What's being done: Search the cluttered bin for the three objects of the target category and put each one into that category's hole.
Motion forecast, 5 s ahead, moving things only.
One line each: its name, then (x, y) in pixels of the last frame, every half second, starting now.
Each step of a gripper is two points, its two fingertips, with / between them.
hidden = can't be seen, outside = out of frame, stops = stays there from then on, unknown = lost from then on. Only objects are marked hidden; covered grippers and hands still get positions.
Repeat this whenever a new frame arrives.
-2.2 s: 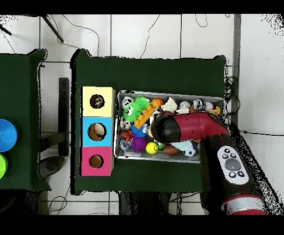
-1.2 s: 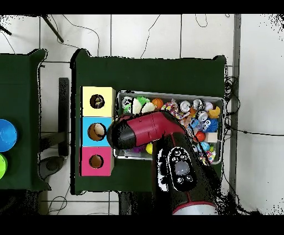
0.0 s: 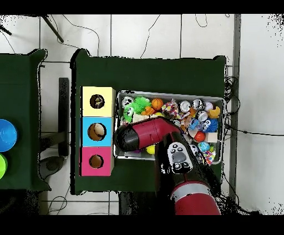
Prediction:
gripper: (134, 130)/(142, 127) (136, 128)/(144, 125) (148, 120)/(156, 119) (157, 115)/(166, 114) (153, 114)/(162, 113) (151, 112)/(160, 111) (153, 109)/(162, 108) (159, 107)/(168, 106) (165, 109)/(174, 108) (165, 112)/(173, 111) (165, 112)/(173, 110)

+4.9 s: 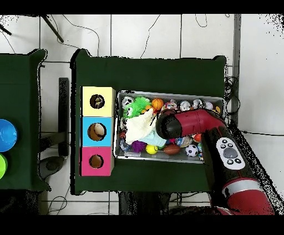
multicoloured spotted cloth: (174, 113) (174, 112) (174, 112) (173, 111) (171, 100) (164, 96) (151, 96) (136, 97) (118, 97) (111, 102) hidden
gripper: (165, 111)/(174, 109) (169, 110)/(169, 110) (169, 110)/(169, 110) (165, 102)/(165, 102) (163, 96)/(163, 96) (154, 93)/(154, 93) (140, 95)/(140, 95) (122, 101)/(122, 101) (110, 107)/(110, 107) (98, 118)/(98, 118) (88, 119)/(88, 119)

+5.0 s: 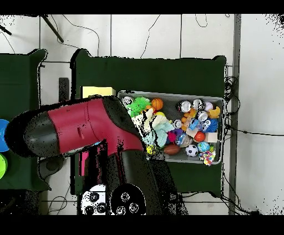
gripper: (91, 119)/(91, 119) (88, 119)/(88, 119) (93, 118)/(93, 118) (97, 116)/(97, 116) (97, 117)/(97, 117) (98, 118)/(98, 118) (102, 112)/(102, 112) (107, 104)/(107, 104) stops

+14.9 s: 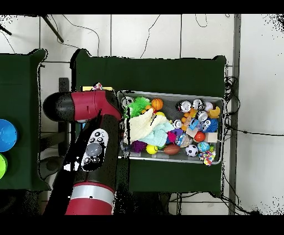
gripper: (102, 103)/(102, 103) (97, 102)/(103, 103) (97, 102)/(103, 103) (97, 102)/(103, 103) (97, 104)/(101, 105) (99, 105)/(99, 105) (98, 103)/(98, 103) (99, 101)/(99, 101) (100, 94)/(100, 94) stops

